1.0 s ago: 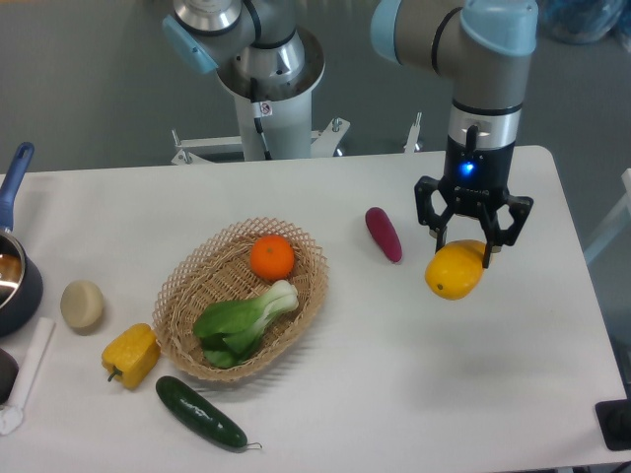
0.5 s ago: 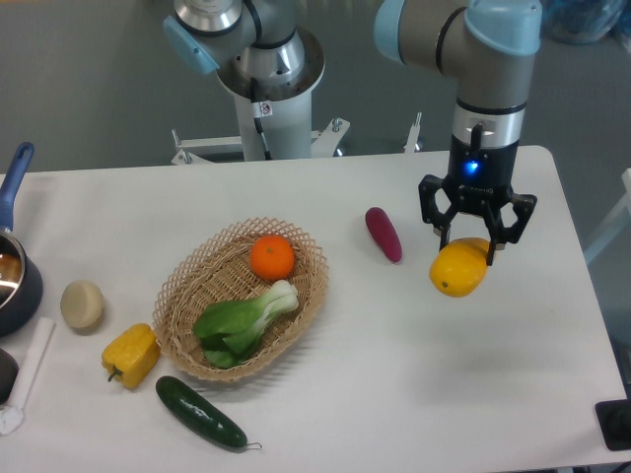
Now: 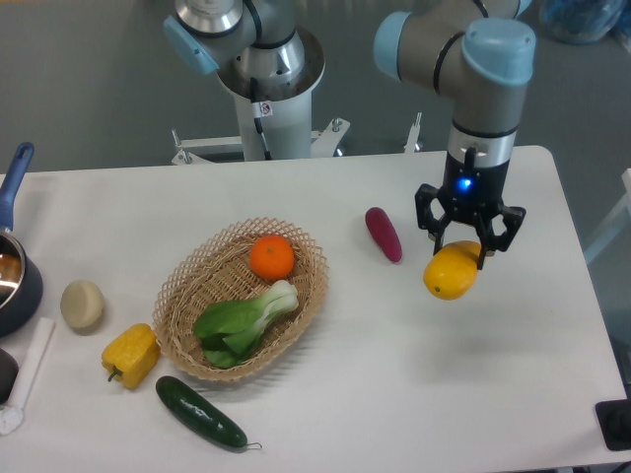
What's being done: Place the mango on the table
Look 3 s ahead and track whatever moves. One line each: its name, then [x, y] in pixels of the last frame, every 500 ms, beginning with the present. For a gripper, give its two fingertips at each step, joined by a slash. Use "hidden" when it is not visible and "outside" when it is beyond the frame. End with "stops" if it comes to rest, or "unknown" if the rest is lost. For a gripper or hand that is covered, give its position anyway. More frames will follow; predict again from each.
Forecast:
yellow mango: [453, 270] [463, 294] [474, 318] [470, 338] [463, 341] [457, 343] [457, 344]
gripper: [464, 265]/[444, 259] [475, 275]/[456, 270] [493, 304]/[474, 303] [476, 325]/[457, 325] [470, 327]/[452, 327] [497, 322]/[444, 320] [577, 287]/[513, 288]

